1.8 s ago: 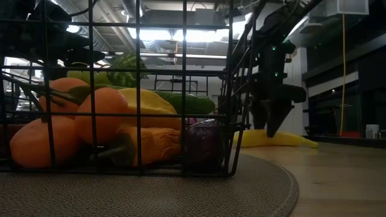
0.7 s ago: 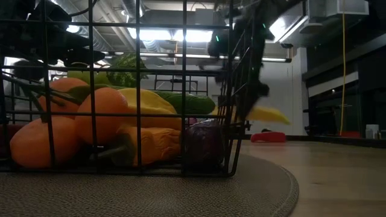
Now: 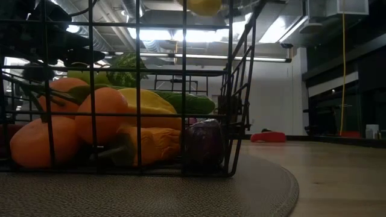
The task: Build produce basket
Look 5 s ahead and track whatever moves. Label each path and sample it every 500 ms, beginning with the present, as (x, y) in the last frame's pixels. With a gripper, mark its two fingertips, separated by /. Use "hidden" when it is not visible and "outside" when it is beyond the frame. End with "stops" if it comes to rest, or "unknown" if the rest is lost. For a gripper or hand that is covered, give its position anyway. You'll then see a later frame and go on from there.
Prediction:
yellow banana: (199, 0) (144, 59) (143, 79) (140, 78) stops
red chili pepper: (268, 137) (268, 137) (268, 137) (268, 137) (268, 137) (268, 137) (271, 137) (261, 119) (221, 75) (168, 22) (170, 12)
robot's right gripper: outside outside/(137, 16) (181, 21)/(191, 27) (242, 83)/(249, 78) (272, 124)/(272, 118) (264, 139)/(265, 134) (270, 143)/(273, 141) (268, 125)/(268, 124) (215, 79)/(216, 79) (159, 21)/(160, 25) (153, 2)/(153, 9)

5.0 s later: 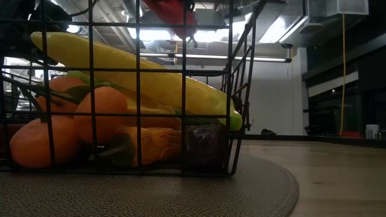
yellow banana: (140, 78) (135, 79) (130, 80) stops
red chili pepper: (170, 12) (174, 52) (178, 92) stops
robot's right gripper: (153, 2)/(153, 9) outside/(152, 6) (174, 44)/(176, 42) (194, 71)/(197, 70) (187, 85)/(195, 86) (182, 115)/(195, 115) (188, 126)/(200, 125) (203, 128)/(208, 127) (211, 87)/(215, 86) (221, 28)/(227, 29) outside/(223, 1)

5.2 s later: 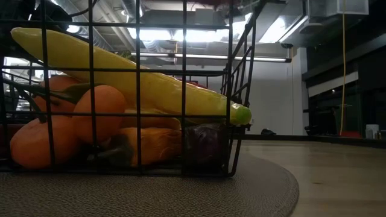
braid of purple onions: (206, 0) hidden hidden hidden hidden hidden (128, 2) (114, 30) (109, 37) (104, 44) (108, 40)
robot's right gripper: outside outside outside outside outside outside outside/(202, 8) (182, 15)/(205, 35) (175, 8)/(197, 26) (148, 48)/(170, 61) (137, 4)/(161, 26)

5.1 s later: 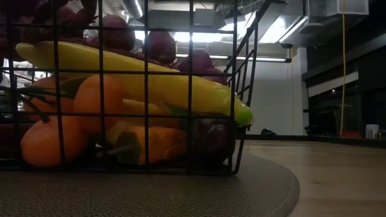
yellow banana: (136, 80) (136, 80) (142, 83) (142, 87) stops
braid of purple onions: (110, 39) (110, 39) (90, 54) (93, 46) stops
robot's right gripper: outside/(157, 8) (84, 2)/(113, 25) (59, 54)/(94, 75) outside/(107, 2) outside outside outside (289, 70)/(278, 73) (296, 43)/(285, 62) (331, 47)/(310, 67) (327, 40)/(308, 58)

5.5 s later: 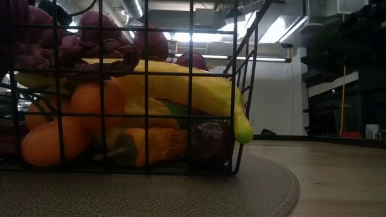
robot's left gripper: (105, 55)/(92, 44) (105, 55)/(92, 44) (105, 55)/(92, 44) (105, 55)/(92, 44) (98, 46)/(80, 34) (97, 65)/(82, 54) stops
robot's right gripper: (313, 46)/(301, 61) (310, 60)/(298, 74) (305, 59)/(296, 72) (305, 71)/(295, 82) (303, 89)/(296, 99) (303, 90)/(296, 100) (304, 90)/(296, 100) (304, 90)/(296, 99) (315, 48)/(300, 62) (318, 46)/(302, 60) (318, 46)/(301, 60)

